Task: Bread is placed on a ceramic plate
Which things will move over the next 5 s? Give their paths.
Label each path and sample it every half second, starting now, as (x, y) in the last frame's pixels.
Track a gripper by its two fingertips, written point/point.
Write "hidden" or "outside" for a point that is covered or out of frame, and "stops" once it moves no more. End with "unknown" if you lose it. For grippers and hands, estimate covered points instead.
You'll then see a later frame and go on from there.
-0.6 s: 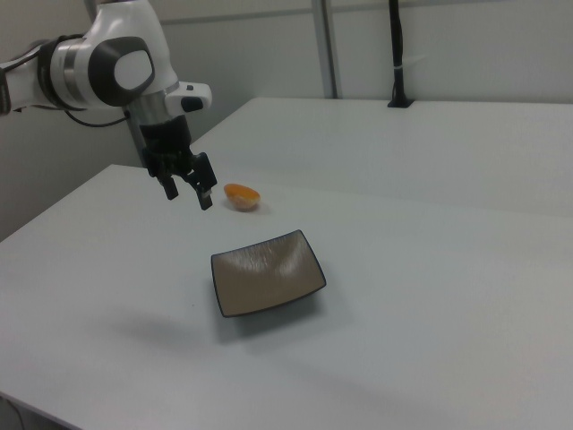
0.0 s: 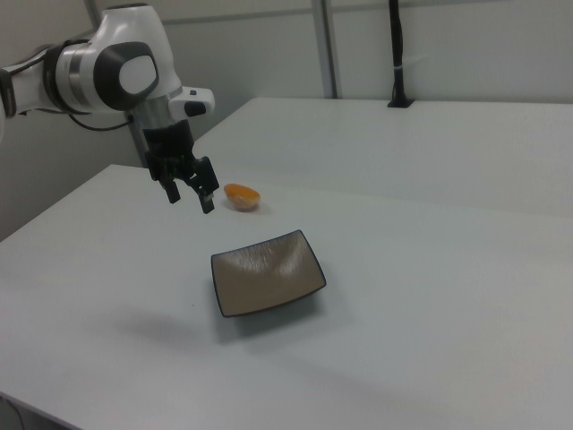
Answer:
gripper: (209, 211)/(178, 201) (221, 209)/(193, 198) (229, 205)/(217, 184) (230, 195)/(228, 168) (251, 200)/(248, 169) (254, 208)/(250, 177) (254, 210)/(248, 179) (248, 213)/(241, 182) (246, 208)/(241, 189) (244, 202)/(242, 194) (251, 179)/(248, 171)

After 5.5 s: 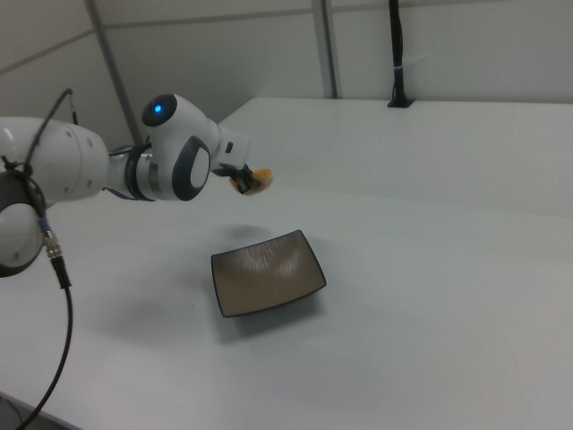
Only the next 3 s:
orange bread roll: (252, 181) (253, 216) (254, 252) (255, 274) stops
gripper: (256, 186)/(253, 179) (236, 224)/(231, 218) (235, 248)/(228, 242) (249, 259)/(227, 237) (255, 242)/(230, 221) (243, 238)/(207, 230) (215, 216)/(178, 210)

